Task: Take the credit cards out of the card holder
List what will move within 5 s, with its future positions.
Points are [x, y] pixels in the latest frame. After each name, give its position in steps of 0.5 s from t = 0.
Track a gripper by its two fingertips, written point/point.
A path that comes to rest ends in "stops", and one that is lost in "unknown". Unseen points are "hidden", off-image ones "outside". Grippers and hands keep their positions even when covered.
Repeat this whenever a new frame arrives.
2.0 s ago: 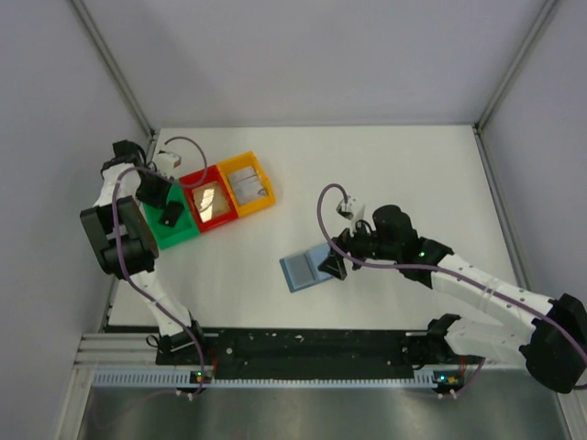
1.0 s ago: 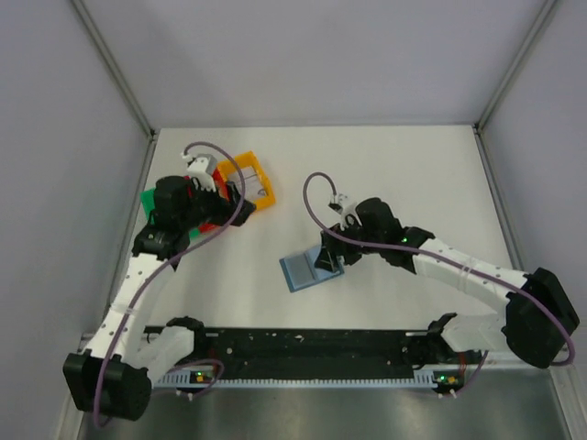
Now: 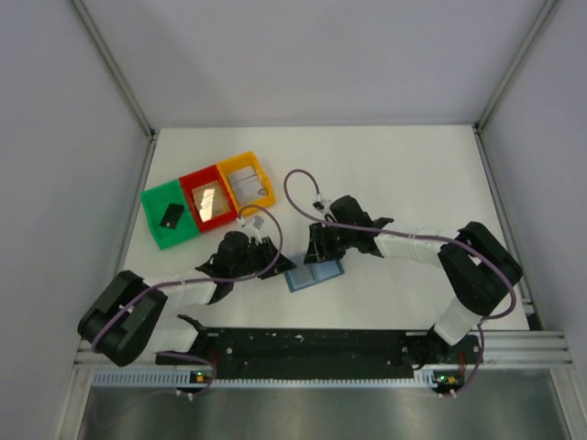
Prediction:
robot's left gripper: [292, 266]/[296, 265] [298, 270]/[302, 268] [282, 257]/[286, 255] [271, 268]/[277, 266] [280, 268]/[286, 266] [283, 266]/[289, 264] [283, 267]/[289, 265] [284, 268]/[290, 266] [287, 263]/[293, 261] [294, 261]/[294, 261] [294, 264]/[294, 264]
robot's right gripper: [305, 262]/[313, 260] [306, 268]/[314, 264] [303, 273]/[313, 263] [299, 281]/[308, 269] [305, 271]/[306, 270] [301, 280]/[312, 265] [300, 282]/[312, 265] [304, 276]/[310, 268] [308, 274]/[308, 274] [302, 251]/[315, 240] [296, 253]/[307, 241]

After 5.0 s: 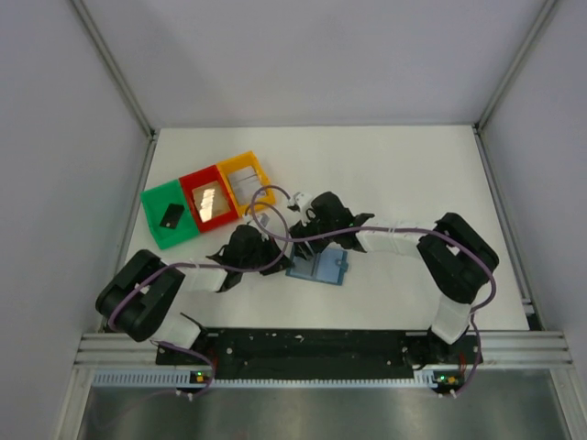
robot's left gripper: [294, 264]/[294, 264] [294, 264]/[294, 264] [294, 264]/[294, 264] [295, 259]/[295, 259] [304, 261]/[306, 261] [303, 259]/[311, 259] [302, 259]/[311, 260] [304, 258]/[314, 260] [297, 256]/[308, 258] [298, 257]/[309, 259] [302, 257]/[312, 260]
robot's right gripper: [296, 253]/[307, 241] [300, 252]/[306, 246] [306, 257]/[312, 251] [318, 254]/[325, 246] [322, 248]/[336, 241] [342, 263]/[343, 263] [340, 264]/[340, 264] stops

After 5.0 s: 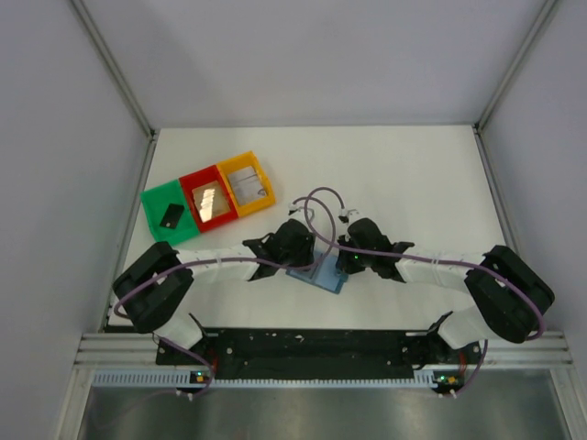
black credit card: [306, 266] [306, 266] hidden [310, 269] [312, 269] [315, 275] [317, 279] hidden hidden hidden [315, 269]
robot's left gripper: [302, 257]/[312, 260] [309, 263]/[319, 266] [318, 273]/[328, 275] [303, 251]/[314, 252] [298, 262]/[307, 263] [307, 280]/[314, 280] [291, 270]/[298, 269] [273, 265]/[281, 264] [273, 268]/[281, 266] [280, 272]/[289, 271] [296, 266]/[303, 265]
robot's right gripper: [337, 265]/[337, 265] [337, 266]/[337, 266] [335, 264]/[335, 264] [335, 264]/[336, 264] [332, 264]/[334, 264] [329, 254]/[331, 253] [313, 259]/[323, 250] [310, 291]/[321, 275] [311, 291]/[318, 280] [315, 283]/[315, 283] [320, 270]/[320, 270]

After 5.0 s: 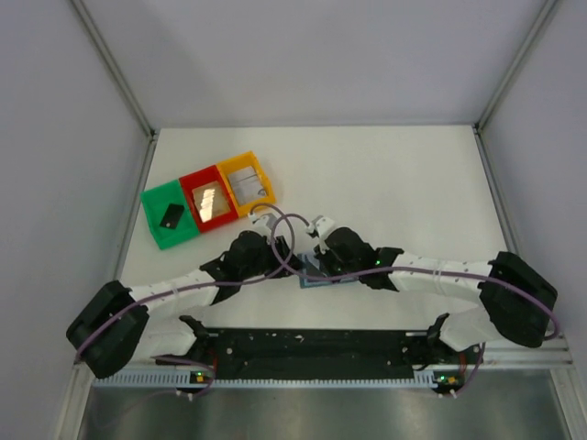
blue card holder: [327, 269] [336, 262] [342, 262] [351, 262] [360, 262] stops
black credit card: [315, 269] [323, 262] [330, 260] [338, 260] [346, 261] [347, 261] [351, 260] stops
robot's left gripper: [297, 265]/[305, 264] [318, 258]/[321, 257] [323, 261]/[326, 261] [333, 253]/[336, 254] [332, 258]/[336, 259] [336, 253]/[345, 257] [343, 253]/[346, 254] stops
robot's right gripper: [321, 267]/[321, 267] [339, 267]/[339, 267] [344, 260]/[344, 260] [352, 266]/[352, 266] [357, 264]/[357, 264] [357, 265]/[357, 265] [366, 265]/[366, 265] [388, 270]/[394, 274] [362, 260]/[366, 263] stops

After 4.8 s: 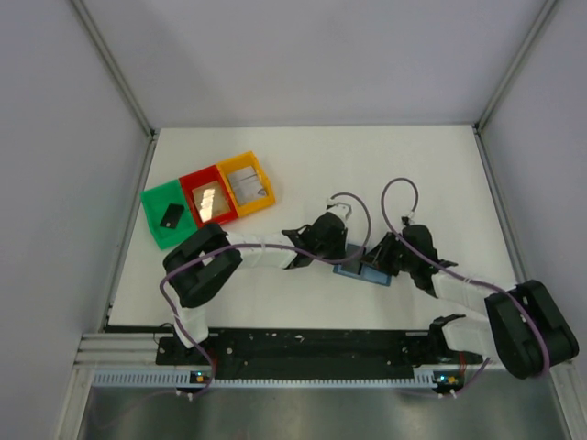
robot's left gripper: [341, 256]/[344, 257] [339, 257]/[341, 257] [338, 258]/[340, 258] [336, 259]/[338, 259] [337, 259]/[338, 259] [337, 259]/[338, 259] [336, 259]/[336, 259] [333, 260]/[335, 260] [333, 267]/[338, 268] [340, 262]/[345, 263] [348, 263]/[353, 263]

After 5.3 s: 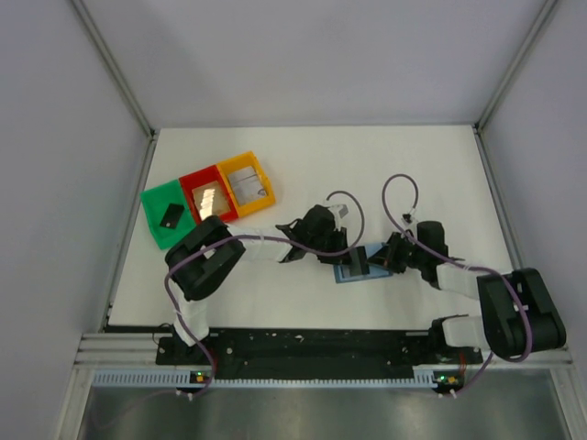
blue card holder: [362, 262] [360, 263] [352, 263] stops
black credit card: [358, 261] [366, 258] [366, 243] [342, 218] [322, 206] [320, 206] [308, 207] [287, 208] [287, 215] [293, 229] [301, 244]
robot's left gripper: [350, 264]/[353, 264] [350, 265]/[352, 265] [332, 260]/[340, 260] [292, 218]/[312, 211] [297, 218]/[310, 206] [308, 206]/[313, 199] [299, 192]/[299, 192] [278, 199]/[278, 199] [277, 205]/[277, 205] [285, 218]/[285, 218] [299, 236]/[299, 236]
robot's right gripper: [366, 261]/[367, 261] [363, 259]/[363, 259] [376, 243]/[376, 243] [347, 225]/[347, 225] [325, 208]/[325, 208] [320, 208]/[320, 208] [312, 226]/[323, 203] [317, 219]/[331, 194] [311, 227]/[311, 210] [312, 232]/[310, 215] [304, 245]/[301, 233]

